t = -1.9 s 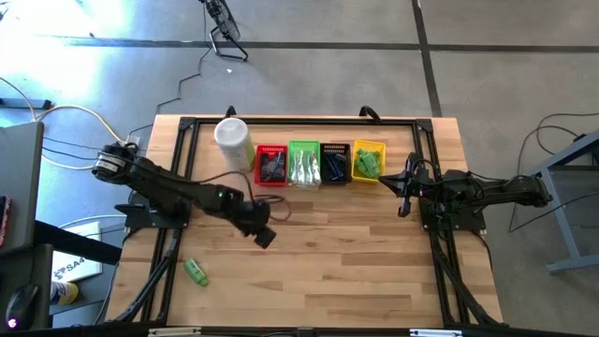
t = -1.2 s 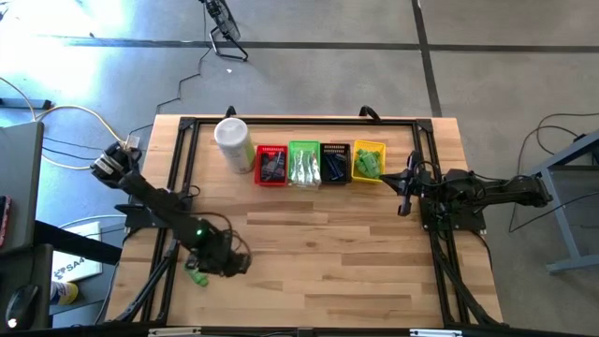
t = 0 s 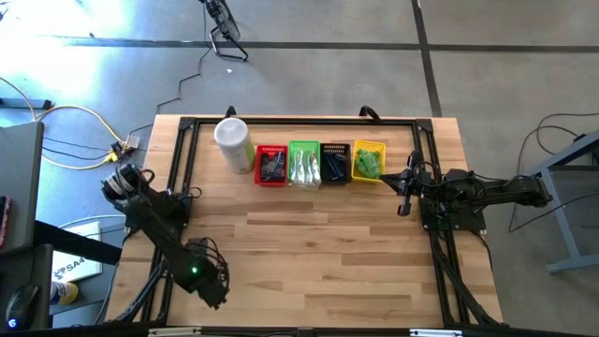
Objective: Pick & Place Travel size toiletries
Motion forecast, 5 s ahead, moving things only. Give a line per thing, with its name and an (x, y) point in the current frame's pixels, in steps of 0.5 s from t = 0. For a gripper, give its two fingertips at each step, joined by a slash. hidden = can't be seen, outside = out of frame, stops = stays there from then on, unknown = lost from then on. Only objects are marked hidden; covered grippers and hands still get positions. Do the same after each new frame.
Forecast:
robot's left gripper: (194, 270)/(194, 270) (185, 282)/(185, 282) (197, 271)/(197, 271) (207, 259)/(207, 259) (210, 255)/(210, 255) (218, 249)/(218, 249) (229, 242)/(229, 242) (233, 227)/(233, 227) (231, 213)/(231, 213) (242, 220)/(242, 220) (248, 215)/(248, 215)
robot's right gripper: (379, 177)/(379, 177) (379, 177)/(379, 177) (379, 177)/(379, 177) (379, 177)/(379, 177) (379, 176)/(379, 176) (380, 176)/(380, 176) (380, 176)/(380, 176) (381, 171)/(381, 171) (385, 161)/(385, 161) stops

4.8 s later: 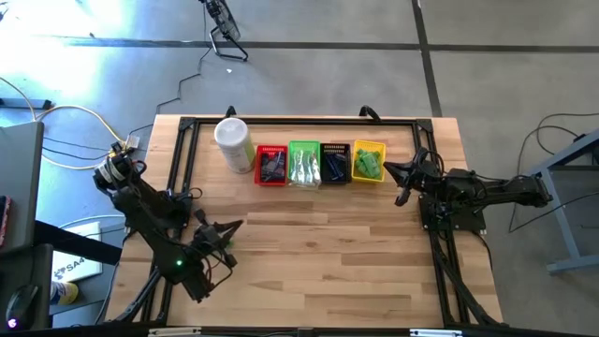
robot's left gripper: (243, 220)/(243, 220) (250, 203)/(250, 203) (253, 193)/(253, 193) (259, 195)/(259, 195) (269, 205)/(269, 205) (276, 216)/(276, 216) (280, 214)/(280, 214) (279, 208)/(279, 208) (272, 206)/(272, 206) (271, 200)/(273, 209) (264, 194)/(267, 212)

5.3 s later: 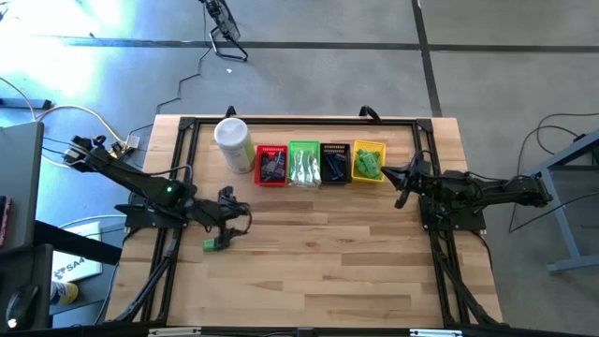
small green toiletry bottle: (218, 243) (218, 243) hidden hidden hidden hidden hidden hidden (234, 223) (247, 209) (274, 190)
robot's left gripper: (251, 213)/(250, 231) (228, 233)/(228, 249) (216, 236)/(218, 251) (212, 239)/(214, 254) (212, 239)/(214, 255) (212, 241)/(213, 251) (212, 240)/(213, 251) (215, 237)/(216, 248) (229, 224)/(231, 234) (246, 203)/(249, 214) (275, 186)/(277, 198)
robot's right gripper: (381, 168)/(381, 168) (380, 169)/(380, 169) (380, 170)/(380, 170) (380, 170)/(380, 170) (380, 171)/(380, 171) (380, 171)/(380, 171) (380, 171)/(380, 171) (380, 171)/(380, 171) (379, 174)/(379, 174) (380, 179)/(380, 179) (371, 181)/(371, 181)

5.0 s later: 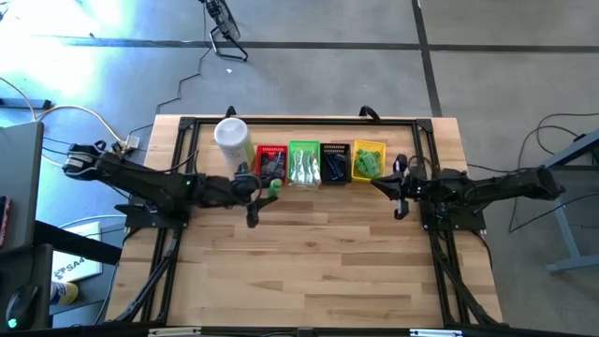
small green toiletry bottle: (274, 190) (284, 184) (284, 185) (285, 186) (285, 189) (285, 191) (285, 191) (285, 192) (285, 193) (285, 193) (292, 184)
robot's left gripper: (275, 186)/(277, 198) (286, 181)/(288, 192) (287, 182)/(289, 193) (288, 183)/(289, 194) (288, 187)/(289, 198) (288, 189)/(289, 201) (288, 189)/(289, 201) (289, 190)/(289, 201) (288, 190)/(289, 201) (288, 189)/(289, 202) (286, 183)/(286, 200)
robot's right gripper: (371, 181)/(371, 181) (357, 184)/(357, 184) (341, 190)/(341, 190) (318, 188)/(318, 188) (300, 199)/(302, 182) (286, 204)/(288, 181) (283, 205)/(283, 184) (283, 201)/(283, 187) (283, 199)/(283, 188) (283, 199)/(283, 189) (288, 189)/(290, 179)

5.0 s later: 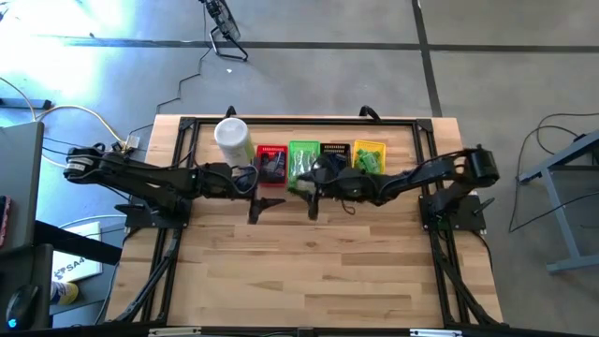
small green toiletry bottle: (292, 184) hidden hidden hidden hidden hidden (368, 162) stops
robot's left gripper: (286, 183)/(286, 200) (283, 183)/(284, 200) (283, 184)/(284, 201) (283, 184)/(284, 201) (282, 183)/(284, 200) (282, 183)/(284, 200) (283, 186)/(283, 196) (283, 190)/(283, 192) (283, 191)/(283, 191) stops
robot's right gripper: (288, 189)/(290, 179) (328, 159)/(334, 151) (355, 156)/(362, 151) (355, 158)/(363, 155) (354, 159)/(366, 154) (354, 157)/(362, 153) (342, 170)/(343, 168) (339, 177)/(339, 176) (337, 192)/(337, 191) stops

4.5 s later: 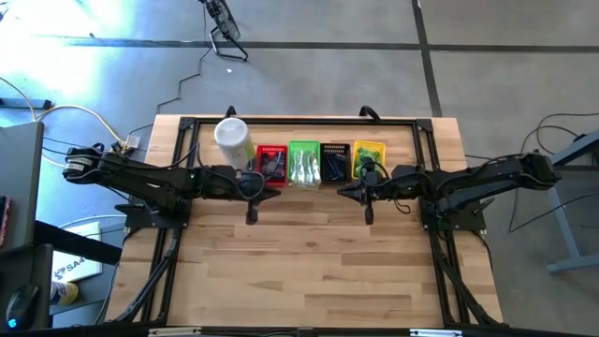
robot's left gripper: (281, 193)/(281, 193) (280, 194)/(280, 194) (280, 194)/(280, 194) (276, 197)/(276, 197) (264, 192)/(264, 192) (263, 204)/(263, 204) (252, 199)/(252, 199) (245, 198)/(245, 198) (239, 197)/(239, 197) stops
robot's right gripper: (337, 192)/(337, 191) (337, 191)/(337, 191) (337, 192)/(337, 191) (347, 191)/(347, 191) (355, 189)/(355, 189) (355, 189)/(355, 189) (360, 187)/(360, 187) (366, 191)/(366, 191) stops

